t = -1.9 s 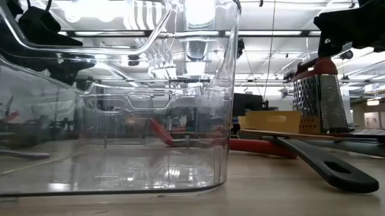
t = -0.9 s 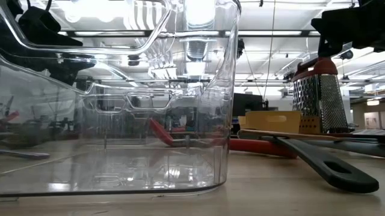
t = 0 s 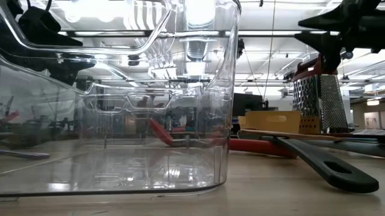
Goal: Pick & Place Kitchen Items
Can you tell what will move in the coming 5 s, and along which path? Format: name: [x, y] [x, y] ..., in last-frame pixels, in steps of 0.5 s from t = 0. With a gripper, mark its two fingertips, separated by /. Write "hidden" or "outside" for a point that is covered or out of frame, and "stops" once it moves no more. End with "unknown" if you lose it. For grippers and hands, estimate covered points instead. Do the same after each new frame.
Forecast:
thin metal utensil: [319, 137] [319, 137] [319, 137] [319, 137] [319, 137] [319, 137] [320, 137] [305, 121] [287, 100] [268, 80] [263, 94]
robot's right gripper: [295, 28]/[292, 38] [282, 27]/[279, 38] [280, 66]/[279, 75] [293, 110]/[288, 113] [301, 139]/[293, 136] [299, 147]/[294, 144] [299, 147]/[297, 146] [292, 136]/[291, 136] [265, 95]/[265, 95] [258, 83]/[260, 83] [257, 94]/[260, 93]

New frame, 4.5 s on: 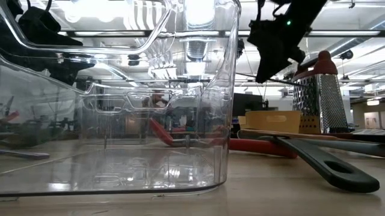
thin metal utensil: [268, 80] [263, 94] [258, 107] [257, 116] [258, 122] stops
robot's right gripper: [258, 83]/[260, 83] [257, 94]/[260, 93] [260, 113]/[263, 112] [262, 120]/[265, 118] [259, 118]/[264, 116] [245, 97]/[250, 95] [241, 81]/[243, 81] [274, 89]/[265, 94] [315, 139]/[296, 137] [318, 148]/[305, 145] [314, 148]/[312, 147]

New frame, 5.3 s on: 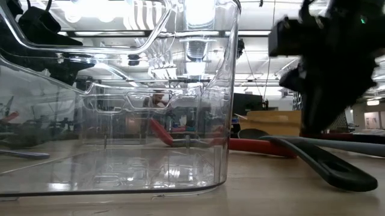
flat wooden utensil: [297, 125] [289, 75] [263, 75] [259, 96] [256, 106] [257, 113] [260, 122] stops
robot's right gripper: [308, 133]/[304, 133] [264, 75]/[265, 75] [250, 75]/[252, 75] [251, 101]/[253, 100] [251, 107]/[253, 107] [252, 115]/[254, 115] [252, 122]/[256, 121] [249, 109]/[254, 108] [242, 90]/[248, 89] [230, 78]/[236, 79] [232, 71]/[236, 73]

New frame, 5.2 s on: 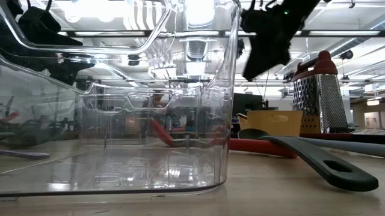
gray silicone spoon: [326, 144] [326, 144] [326, 144] [318, 131] [297, 99] [277, 67] [237, 44] [166, 33] [138, 78] [150, 97] [149, 113]
black serving spoon: [308, 154] [308, 154] [308, 154] [306, 152] [300, 148] [295, 144] [292, 141] stops
robot's right gripper: [245, 78]/[249, 81] [277, 99]/[284, 101] [304, 135]/[310, 133] [314, 151]/[317, 148] [313, 141]/[314, 141] [295, 109]/[296, 109] [203, 4]/[204, 9] [144, 7]/[145, 14] [112, 50]/[115, 56] [116, 67]/[121, 75] [116, 65]/[123, 77]

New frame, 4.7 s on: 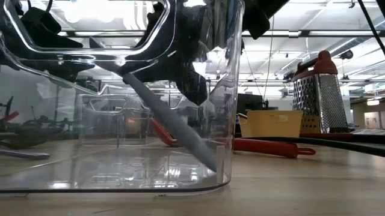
gray silicone spoon: [155, 104] [145, 119] [143, 122] [143, 122] [143, 122] [143, 122] [143, 122] [135, 122] [133, 122] stops
black serving spoon: [292, 141] [292, 141] [292, 141] [292, 141] [292, 141] [292, 141] [292, 141] [286, 137] [296, 128] [305, 118] [282, 63]
clear plastic bin: [120, 97] [119, 97] [119, 97] [119, 97] [119, 97] [119, 97] [119, 97] [115, 99] stops
robot's right gripper: [119, 71]/[123, 78] [115, 51]/[124, 68] [179, 27]/[185, 47] [247, 84]/[253, 89] [266, 127]/[272, 132] [268, 137]/[277, 141] [267, 145]/[274, 148] [265, 145]/[268, 146] [275, 127]/[276, 127] [282, 118]/[283, 119] [246, 44]/[246, 45]

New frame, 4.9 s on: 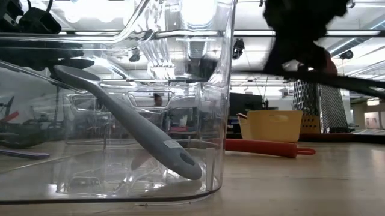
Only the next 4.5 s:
gray silicone spoon: [130, 121] [130, 121] [130, 121] [130, 121] [143, 116] [143, 121] [142, 124] stops
black serving spoon: [292, 74] [242, 19] [177, 26] [143, 51] [143, 72] [149, 95] [152, 105] stops
clear plastic bin: [112, 101] [112, 101] [112, 101] [112, 101] [125, 96] [125, 99] [123, 102] stops
robot's right gripper: [262, 69]/[262, 70] outside outside [123, 30]/[123, 31] [129, 52]/[129, 54] [121, 41]/[126, 51] outside/[140, 13] [227, 59]/[231, 67] [256, 113]/[259, 114] [250, 141]/[253, 138]

